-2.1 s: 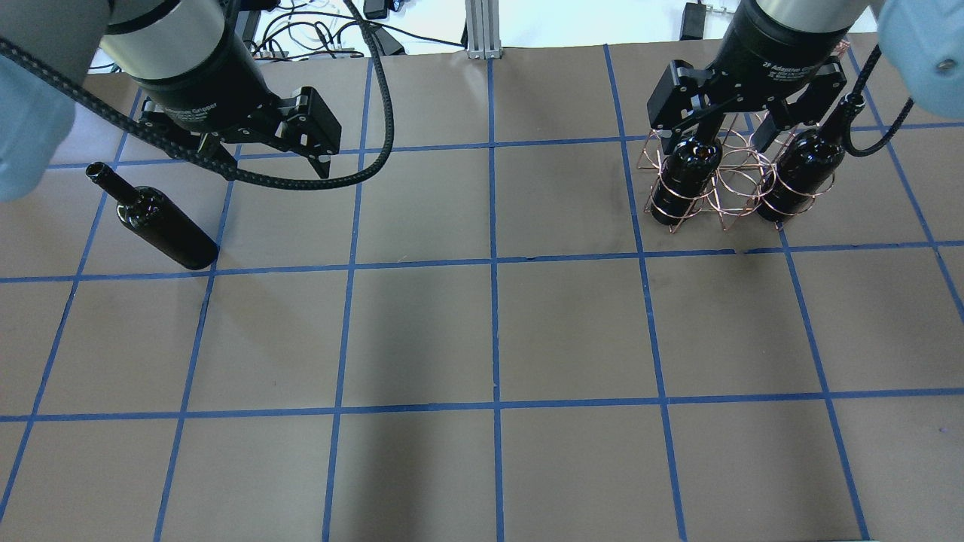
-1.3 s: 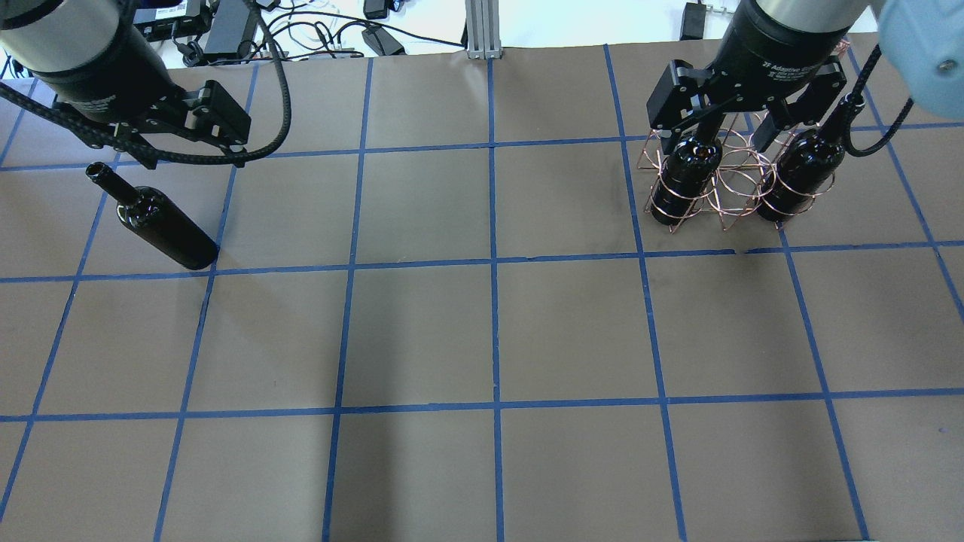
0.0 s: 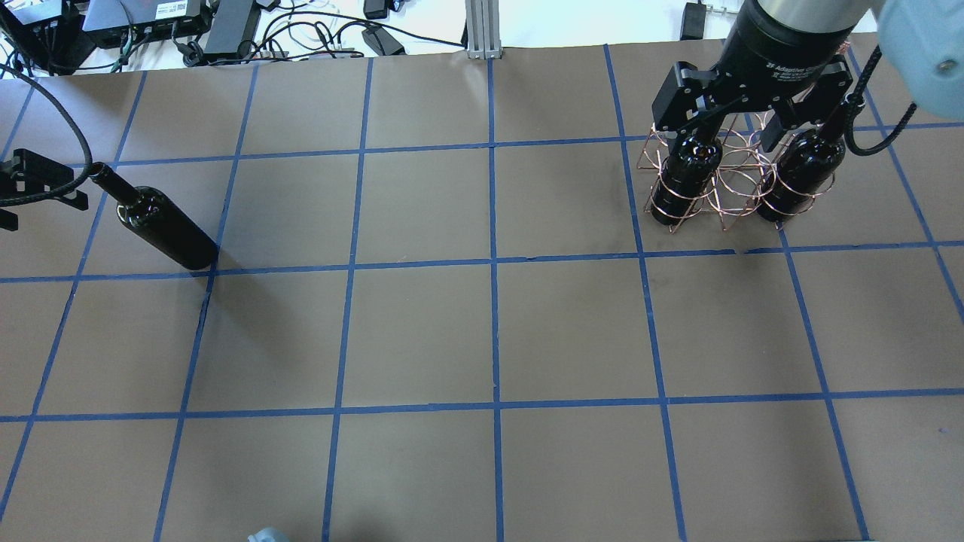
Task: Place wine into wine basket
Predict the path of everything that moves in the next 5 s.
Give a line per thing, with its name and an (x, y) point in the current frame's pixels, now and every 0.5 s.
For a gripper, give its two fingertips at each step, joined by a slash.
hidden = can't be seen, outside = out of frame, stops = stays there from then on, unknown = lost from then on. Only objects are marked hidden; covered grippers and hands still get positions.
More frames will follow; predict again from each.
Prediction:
dark wine bottle: (160, 223) (160, 223) (160, 223) (160, 223) (160, 223) (160, 223) (164, 227) (224, 227) (328, 262) (433, 305) (455, 328)
robot's left gripper: (14, 222)/(80, 203) (46, 204)/(106, 188) (61, 186)/(122, 177) (68, 183)/(130, 177) (86, 180)/(131, 175) (108, 177)/(130, 174) (108, 179)/(128, 175) (159, 175)/(180, 169) (292, 210)/(314, 200) (400, 272)/(421, 258) (420, 298)/(439, 283)

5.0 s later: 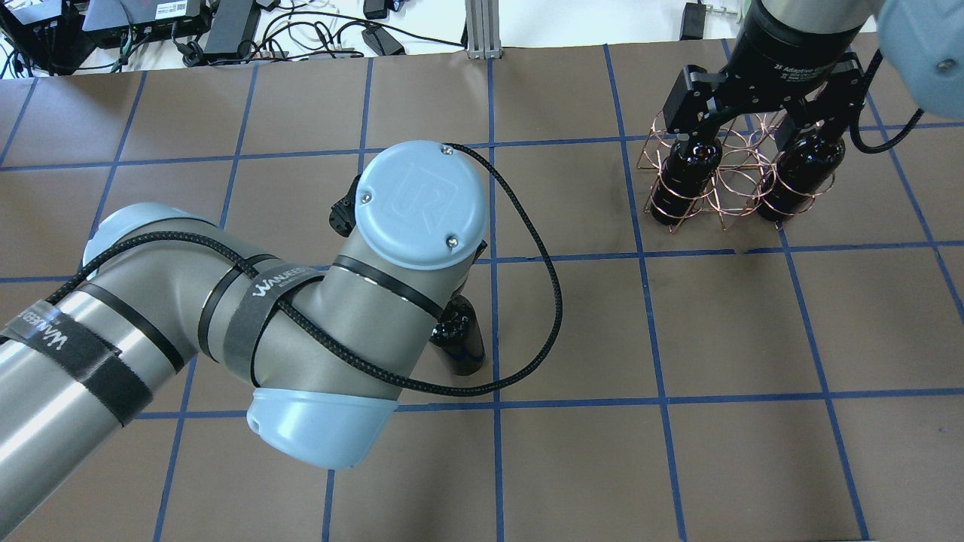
dark wine bottle: (455, 328) (456, 341) (461, 351) (462, 360) stops
robot's left gripper: (420, 298)/(439, 283) (420, 309)/(439, 294) (426, 318)/(444, 302) (432, 324)/(451, 308) (424, 340)/(452, 317) (397, 330)/(456, 285) (331, 246)/(404, 211) (206, 189)/(290, 180) (187, 185)/(271, 183) (197, 201)/(279, 200) (197, 206)/(280, 204)
robot's right gripper: (687, 149)/(775, 143) (687, 149)/(775, 143) (687, 149)/(776, 143) (692, 149)/(781, 142) (693, 150)/(782, 143) (703, 152)/(794, 143) (724, 152)/(819, 139) (645, 162)/(732, 152) (530, 201)/(614, 192) (446, 250)/(526, 244) (431, 284)/(506, 279)

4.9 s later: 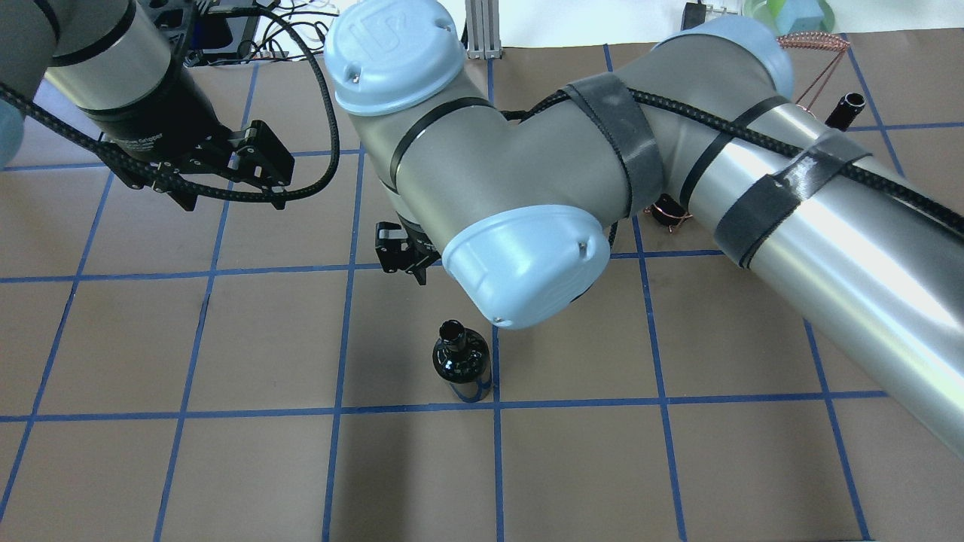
dark wine bottle: (462, 361) (462, 361) (462, 361) (462, 361) (462, 361) (462, 361) (462, 361) (461, 357) (468, 334) (512, 272) (644, 225)
robot's left gripper: (197, 204)/(280, 202) (196, 210)/(279, 208) (191, 221)/(276, 219) (189, 228)/(274, 224) (171, 236)/(260, 229) (169, 244)/(258, 234) stops
robot's right gripper: (429, 276)/(505, 271) (437, 299)/(508, 296) (435, 309)/(500, 307) (436, 319)/(489, 317) (430, 326)/(482, 325) (433, 338)/(484, 337) (429, 348)/(478, 347) (444, 356)/(469, 355) (447, 334)/(473, 334) (496, 257)/(525, 257) (643, 198)/(674, 192)

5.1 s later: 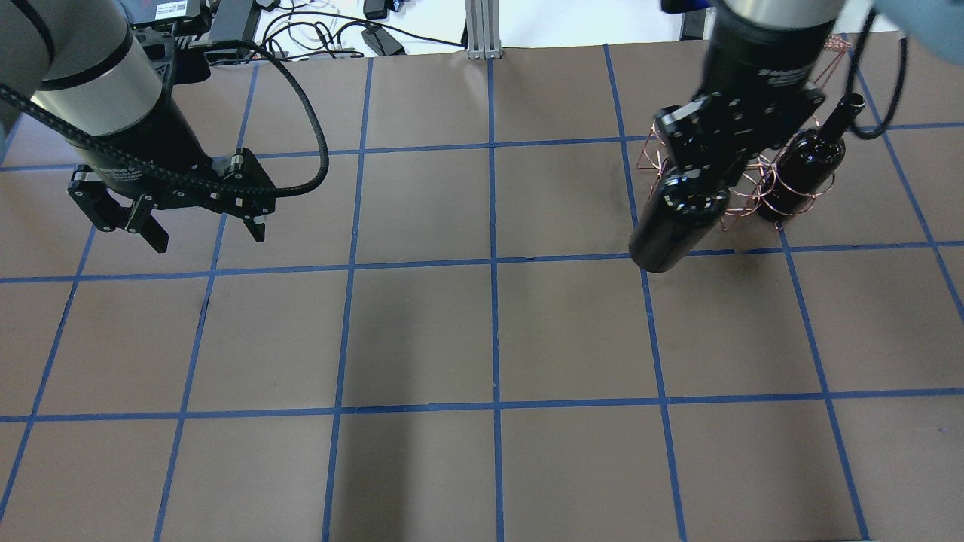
dark wine bottle: (682, 211) (842, 176) (843, 141) (812, 126) (792, 121) (787, 122) (782, 123) (778, 125) (777, 131) (775, 138) (774, 146)
robot's right gripper: (702, 186)/(733, 178) (899, 140)/(926, 126) (893, 103)/(917, 89) (845, 91)/(867, 76) (824, 86)/(844, 72) (819, 90)/(838, 75) (816, 92)/(833, 77) (809, 93)/(827, 78) (809, 109)/(826, 95) (820, 115)/(836, 100) (813, 121)/(828, 107)

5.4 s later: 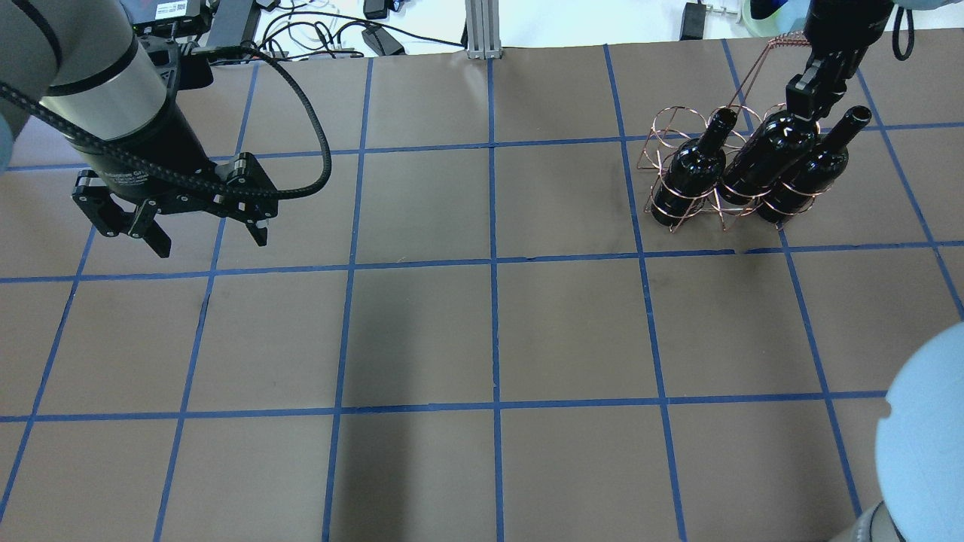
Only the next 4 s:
dark wine bottle: (773, 152) (765, 157) (757, 161) stops
robot's right gripper: (807, 125)/(822, 111) (799, 129)/(814, 115) (793, 132)/(807, 118) (794, 134)/(809, 120) (774, 127)/(815, 87) (792, 107)/(863, 67) (776, 109)/(869, 95) (721, 133)/(815, 132) (664, 163)/(752, 166)

